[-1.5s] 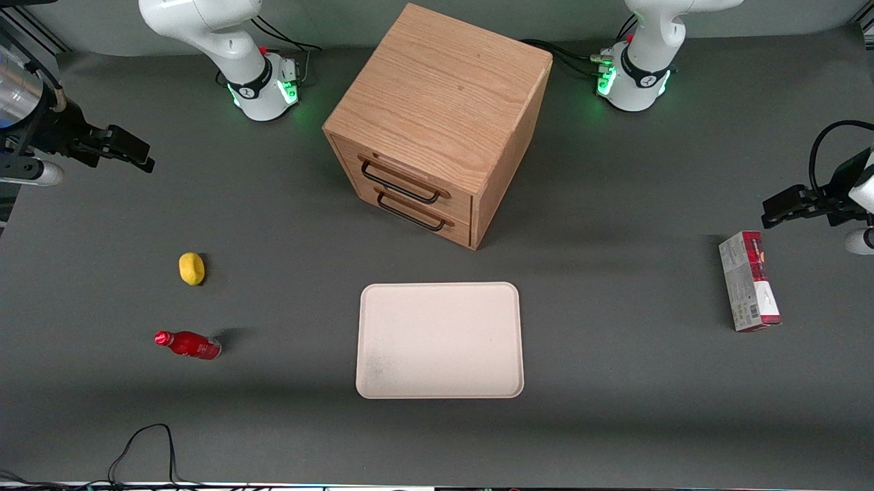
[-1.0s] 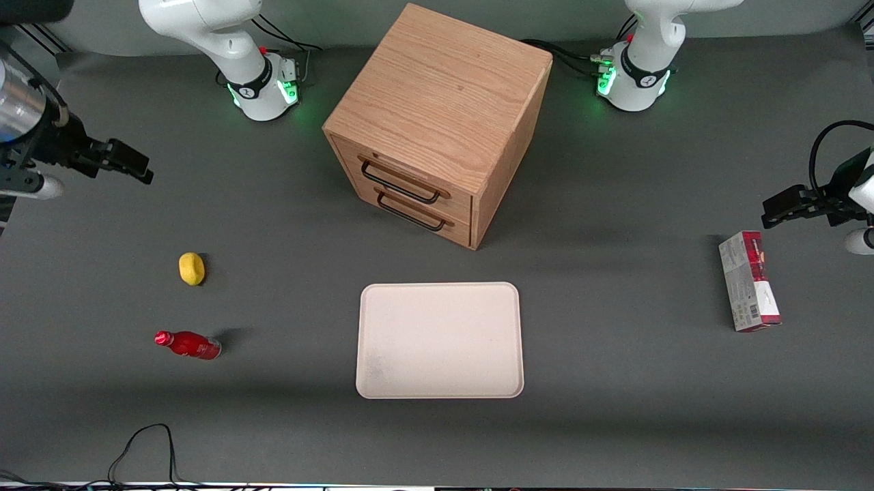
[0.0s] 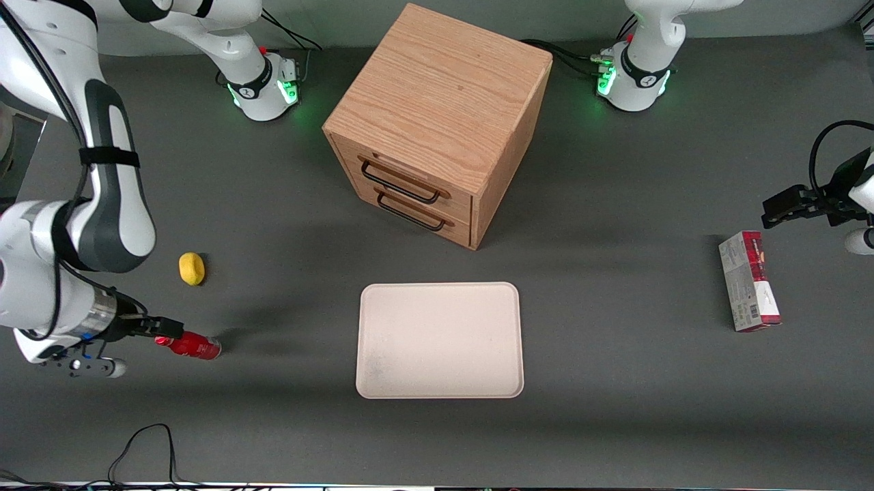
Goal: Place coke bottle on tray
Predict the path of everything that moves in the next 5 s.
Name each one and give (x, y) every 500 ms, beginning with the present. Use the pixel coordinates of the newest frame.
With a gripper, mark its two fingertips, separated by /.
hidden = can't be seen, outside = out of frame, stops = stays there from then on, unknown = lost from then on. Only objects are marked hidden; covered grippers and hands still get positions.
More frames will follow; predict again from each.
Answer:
red coke bottle: (191, 345) (191, 345) (189, 345) (186, 345) (210, 326) (237, 307) (322, 314) (359, 340) (369, 352) stops
gripper: (136, 331)/(178, 335) (145, 342)/(186, 344) (155, 340)/(190, 341) (160, 342)/(174, 342) (164, 327)/(179, 329) (205, 296)/(222, 299) (314, 300)/(331, 302) (339, 328)/(355, 329) (348, 346)/(362, 347) (355, 346)/(369, 348) (346, 345)/(375, 349)

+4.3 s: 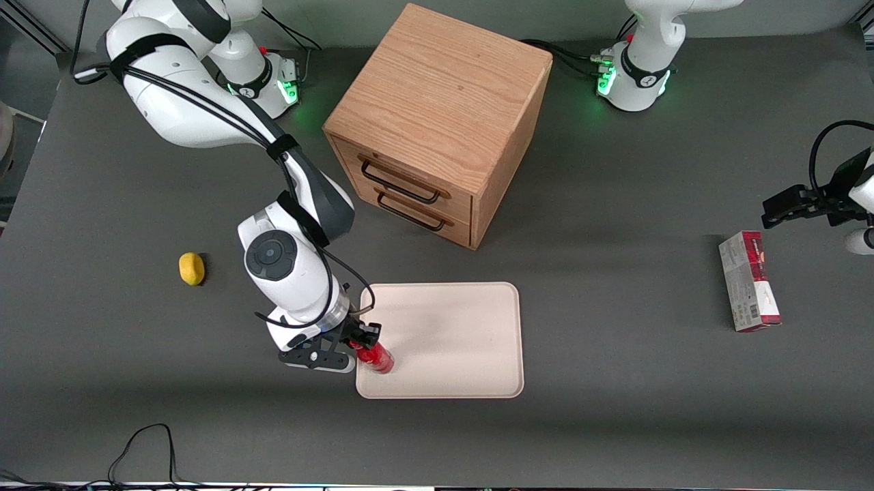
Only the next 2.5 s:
gripper: (355, 345)/(369, 347) (352, 346)/(370, 348) (339, 345)/(379, 350) (306, 339)/(350, 344) (191, 274)/(242, 274) (79, 182)/(130, 185)

